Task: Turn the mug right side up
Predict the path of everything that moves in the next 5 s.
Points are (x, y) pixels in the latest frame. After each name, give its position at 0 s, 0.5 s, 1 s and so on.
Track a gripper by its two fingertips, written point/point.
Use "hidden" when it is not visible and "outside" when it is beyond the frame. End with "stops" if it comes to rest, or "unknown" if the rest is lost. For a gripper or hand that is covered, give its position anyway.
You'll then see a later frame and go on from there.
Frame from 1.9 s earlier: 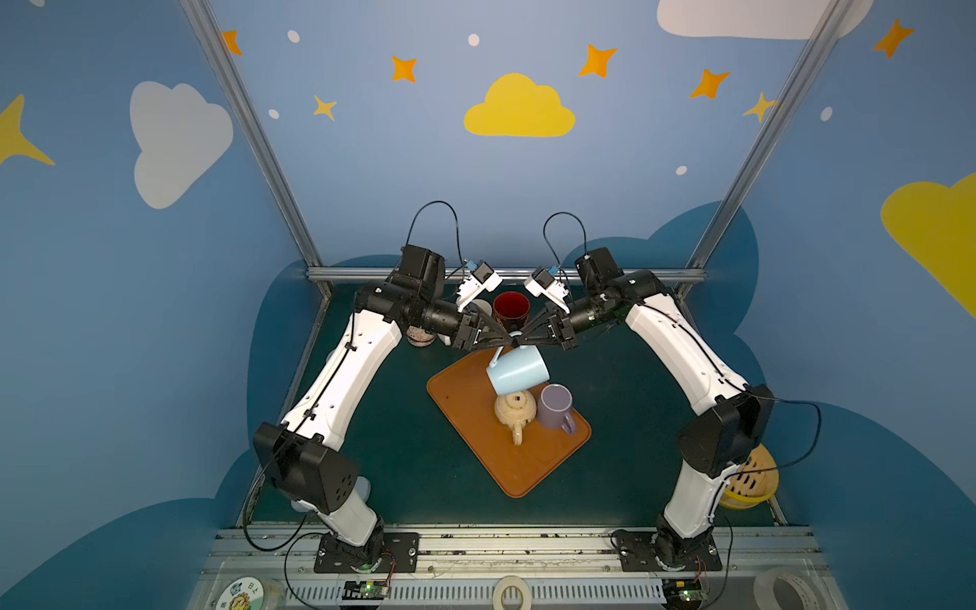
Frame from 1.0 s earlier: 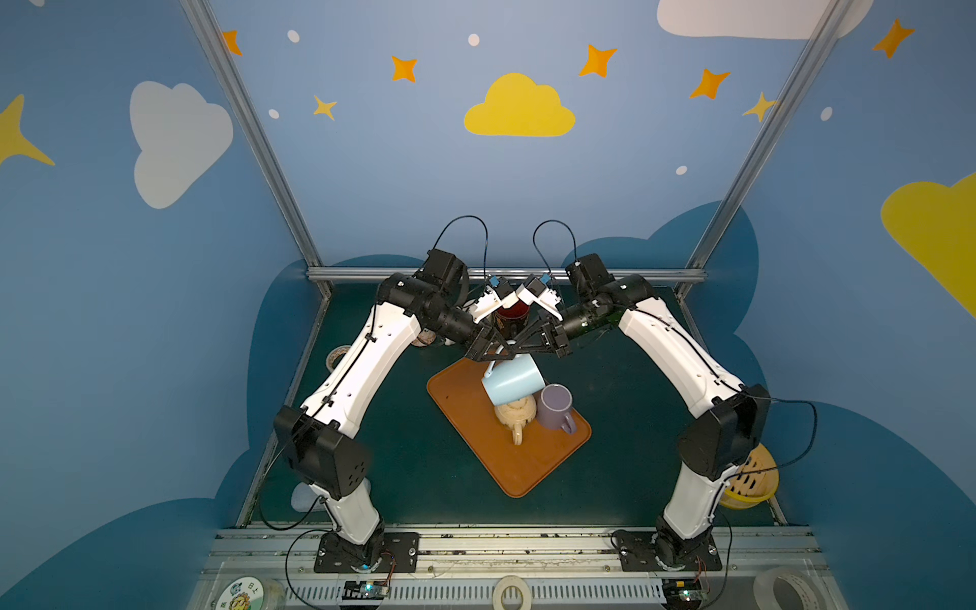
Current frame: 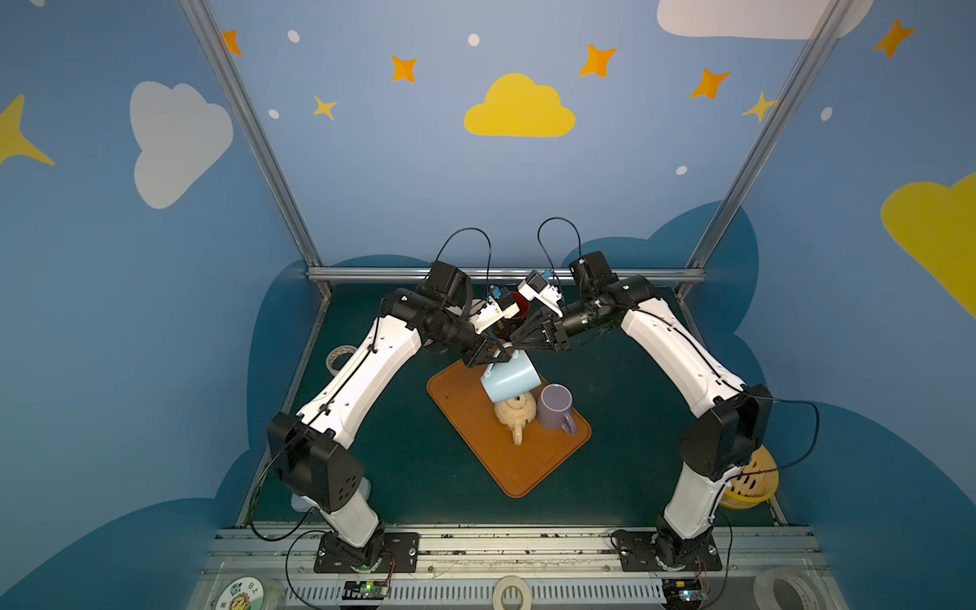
light blue mug: (511, 377) (519, 359) (538, 339) (554, 323) (571, 307) (575, 313) (576, 317) (573, 320) stops
left gripper: (512, 352)/(506, 361) (518, 344)/(513, 351) (533, 331)/(530, 338) (547, 320)/(548, 326) (560, 309)/(565, 314) (563, 316)/(569, 320) (562, 319)/(568, 324) (560, 322)/(566, 326) (557, 324)/(564, 328) stops
right gripper: (509, 339)/(515, 348) (541, 322)/(545, 335) (576, 319)/(578, 332) (603, 324)/(603, 336) (630, 329)/(627, 340) (636, 331)/(634, 342) (636, 328)/(634, 338) stops

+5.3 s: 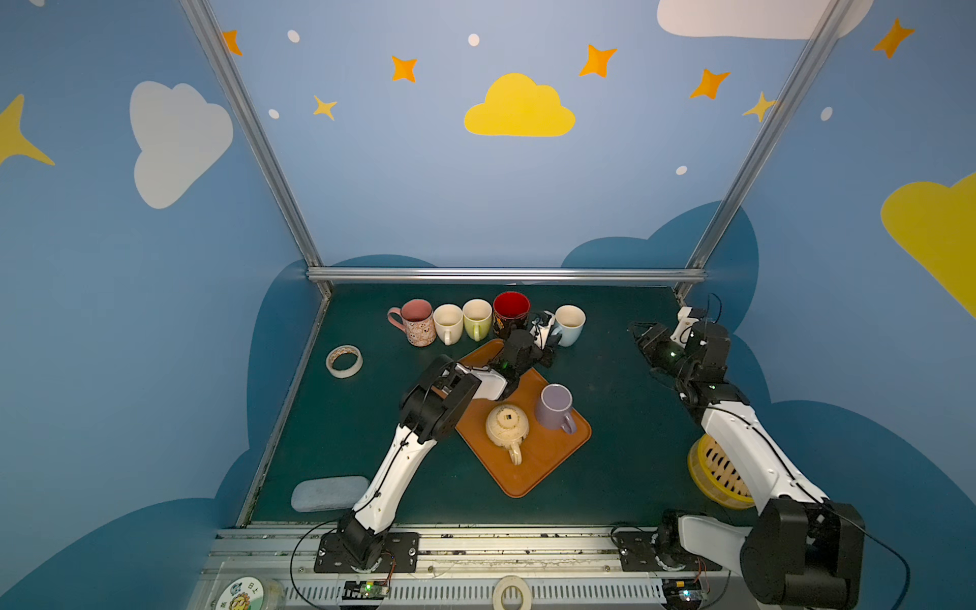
light blue mug: (567, 325) (567, 325) (566, 323) (558, 325) (549, 324) stops
left gripper: (552, 328)/(560, 332) (552, 328)/(560, 332) (551, 326)/(558, 331) (544, 329)/(554, 334) (538, 327)/(547, 333) (531, 323)/(540, 329) (523, 317)/(532, 324) (512, 319)/(521, 328) (488, 350)/(494, 367) (464, 381)/(467, 406) (467, 384)/(468, 409)
right gripper: (630, 326)/(631, 337) (630, 328)/(631, 339) (630, 328)/(631, 339) (630, 328)/(631, 339) (629, 328)/(631, 339) (621, 336)/(624, 347) (610, 349)/(612, 360) (597, 365)/(599, 376) (578, 388)/(584, 402) (560, 412)/(569, 429) (551, 407)/(560, 424)

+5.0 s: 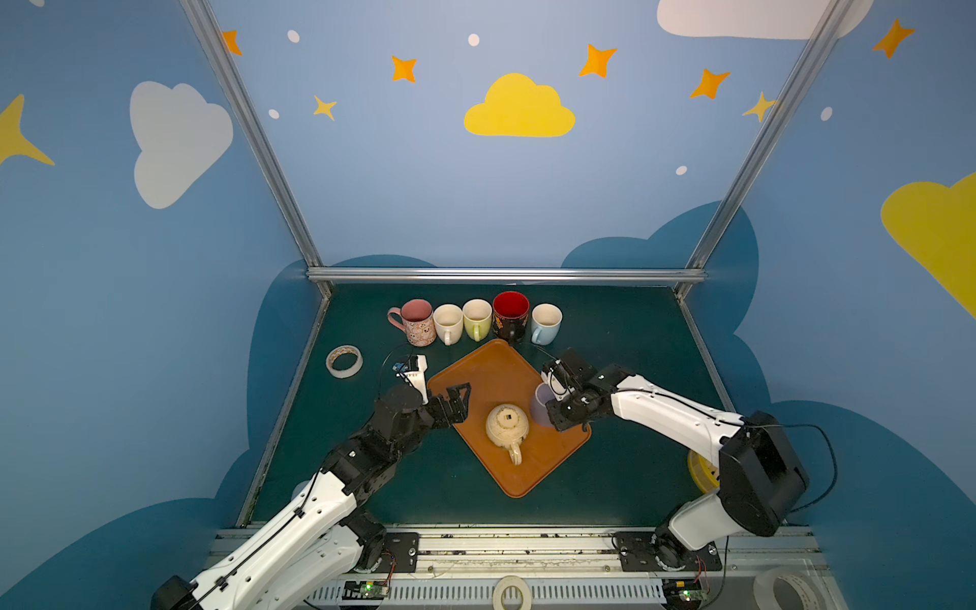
purple mug: (551, 406) hidden hidden hidden (551, 412) (551, 410) (551, 409) hidden (518, 363) (509, 351) (490, 355)
left gripper: (467, 384)/(468, 409) (510, 397)/(506, 421) (553, 411)/(544, 434) (573, 418)/(564, 436) (564, 419)/(553, 432) (559, 418)/(549, 428) (556, 414)/(545, 425) (544, 404)/(534, 413) (522, 375)/(517, 387) (519, 361)/(515, 372) (505, 364)/(500, 374)
right gripper: (551, 407)/(560, 424) (578, 405)/(585, 420) (606, 403)/(610, 416) (618, 401)/(621, 415) (616, 401)/(620, 415) (612, 401)/(617, 415) (610, 401)/(615, 415) (602, 403)/(608, 415) (595, 401)/(599, 413) (571, 389)/(575, 402) (558, 385)/(564, 398)

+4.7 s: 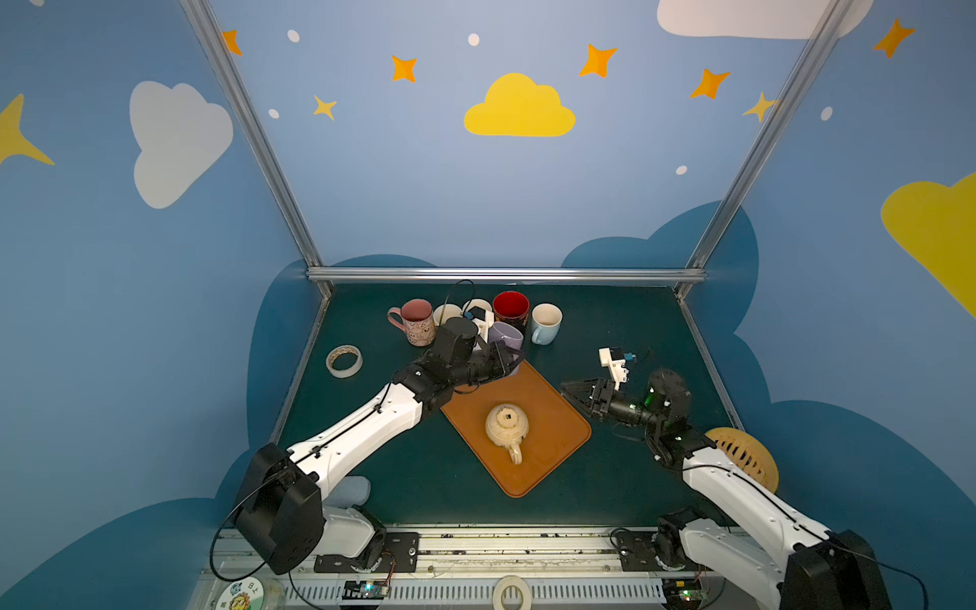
purple mug: (505, 346) (480, 361) (473, 375) (465, 382) (460, 381) (459, 381) (459, 381) (460, 386) (461, 393) stops
left gripper: (518, 355)/(514, 366) (496, 369)/(491, 380) (488, 384)/(482, 395) (483, 393)/(476, 403) (469, 389)/(461, 399) (444, 367)/(440, 379) (474, 351)/(464, 358) (490, 356)/(476, 360) (495, 376)/(478, 378) (500, 395)/(480, 396) (488, 401)/(469, 404)

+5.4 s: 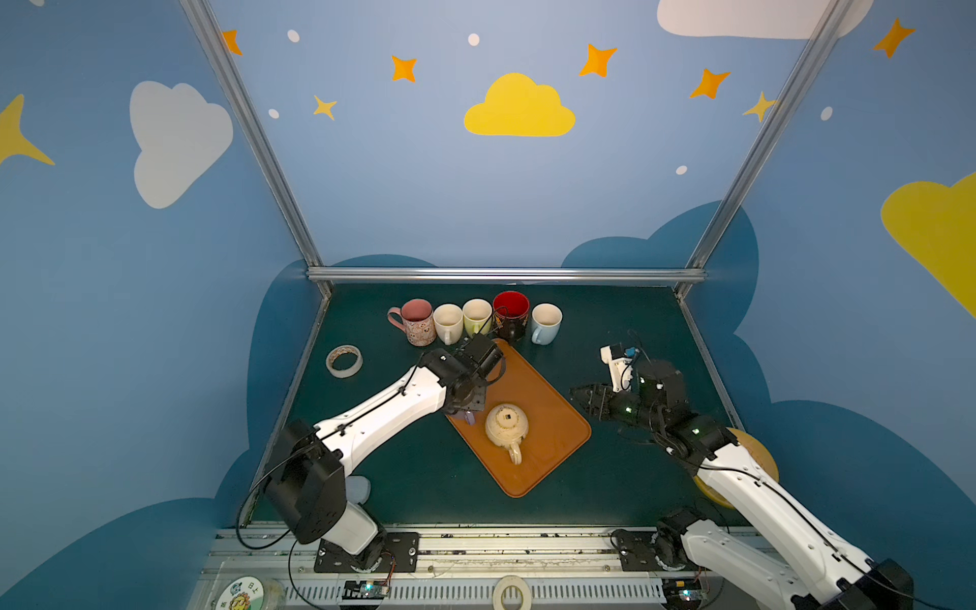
purple mug: (462, 398) hidden hidden hidden hidden hidden hidden hidden (501, 323) (516, 305) (511, 300)
left gripper: (479, 406)/(461, 410) (477, 408)/(461, 412) (475, 410)/(461, 413) (472, 412)/(460, 415) (471, 411)/(459, 414) (471, 405)/(460, 409) (479, 386)/(470, 392) (492, 361)/(485, 370) (505, 338)/(500, 349) (521, 321)/(517, 330) (525, 310)/(520, 320)
right gripper: (570, 389)/(575, 403) (570, 389)/(574, 403) (569, 389)/(574, 403) (569, 389)/(573, 403) (569, 389)/(573, 403) (566, 388)/(571, 402) (559, 384)/(564, 398) (551, 379)/(557, 394) (543, 369)/(548, 384) (537, 337)/(536, 351) (532, 314)/(532, 332)

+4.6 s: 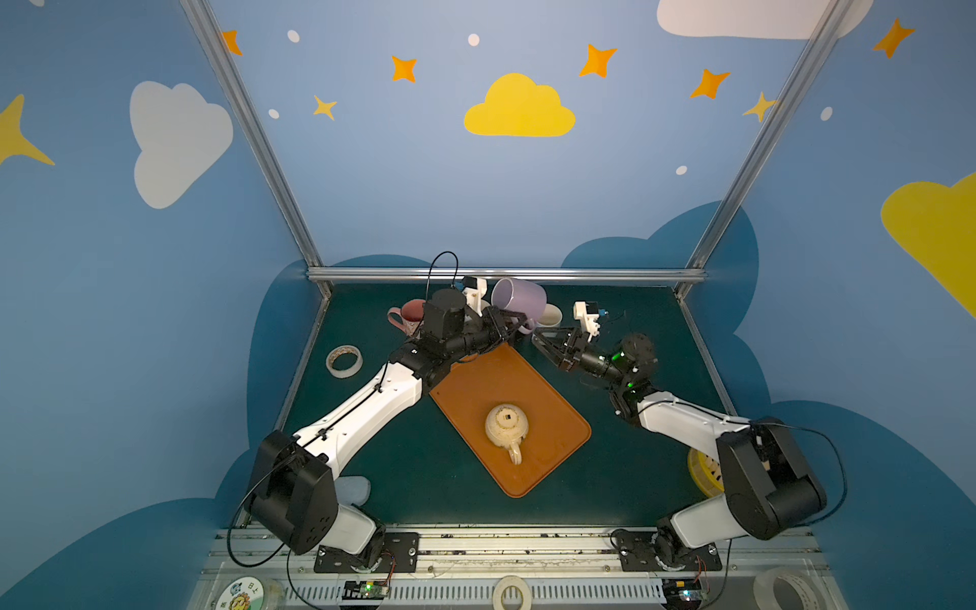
purple mug: (518, 302) (509, 301) (502, 303) (500, 306) (508, 308) (509, 308) (508, 316) (506, 328) (514, 346) (523, 348) (528, 347)
left gripper: (525, 317)/(520, 326) (524, 310)/(519, 320) (518, 310)/(514, 321) (514, 310)/(510, 322) (525, 314)/(518, 325) (527, 314)/(521, 325) (528, 316)/(521, 329) (528, 319)/(520, 334) (516, 313)/(508, 331) (504, 294)/(497, 315) (515, 295)/(507, 313)
right gripper: (535, 331)/(534, 345) (532, 314)/(532, 332) (528, 319)/(528, 335) (523, 334)/(522, 345) (515, 334)/(514, 345) (515, 332)/(514, 342) (519, 334)/(518, 345) (525, 339)/(525, 349) (529, 350)/(531, 357) (539, 345)/(541, 353) (546, 338)/(548, 346)

